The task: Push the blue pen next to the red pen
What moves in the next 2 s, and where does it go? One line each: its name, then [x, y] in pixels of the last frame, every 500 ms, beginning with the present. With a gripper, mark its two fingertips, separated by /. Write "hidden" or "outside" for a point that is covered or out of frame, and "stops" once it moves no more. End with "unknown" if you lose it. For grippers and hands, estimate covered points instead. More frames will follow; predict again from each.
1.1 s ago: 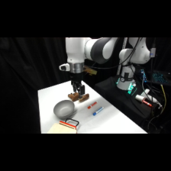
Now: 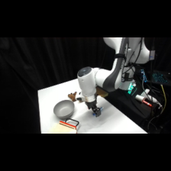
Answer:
blue pen: [98, 111] [98, 111] [99, 111] [98, 110] [94, 107]
robot gripper: [96, 117]/[90, 109] [104, 120]/[96, 112] [109, 123]/[101, 115] [106, 121]/[99, 113] [101, 116]/[94, 109]

